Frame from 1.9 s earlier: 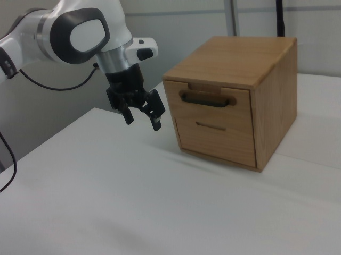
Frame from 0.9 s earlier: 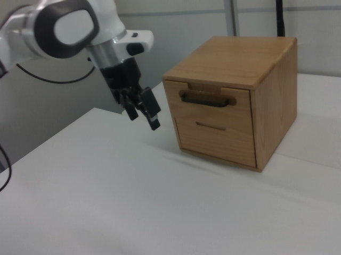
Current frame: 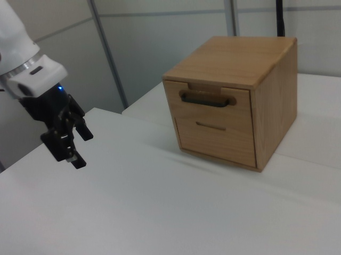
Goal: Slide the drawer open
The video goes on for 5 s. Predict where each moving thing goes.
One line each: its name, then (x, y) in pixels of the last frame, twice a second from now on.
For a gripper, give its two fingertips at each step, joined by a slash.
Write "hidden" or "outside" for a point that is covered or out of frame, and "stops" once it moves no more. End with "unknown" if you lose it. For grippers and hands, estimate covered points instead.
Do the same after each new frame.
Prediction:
wooden drawer with black handle: (226, 89) (226, 89) (226, 89) (226, 89) (226, 89) (226, 89) (226, 89) (221, 95) (216, 102) (210, 108) (202, 117)
gripper: (84, 165)/(90, 140) (104, 166)/(122, 135) (143, 149)/(158, 119) (167, 124)/(178, 96) (187, 116)/(196, 89) (197, 118)/(205, 92) (201, 115)/(205, 100) (204, 109)/(205, 104) (202, 111)/(203, 107) (191, 128)/(193, 124) (183, 145)/(185, 141)

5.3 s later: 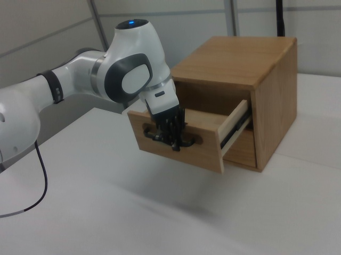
wooden drawer with black handle: (198, 122) (192, 127) stops
gripper: (178, 150)/(181, 147) (170, 156)/(172, 152) (166, 154)/(169, 150) (160, 129)/(162, 125) (145, 116)/(153, 98) (128, 116)/(130, 94) (122, 126)/(108, 114) (142, 137)/(121, 131) (155, 146)/(133, 139) (160, 147)/(136, 139) (156, 146)/(133, 137)

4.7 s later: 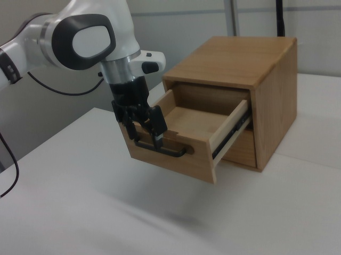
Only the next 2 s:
gripper: (159, 147)/(136, 138) (156, 144)/(133, 135) (157, 142)/(133, 133) stops

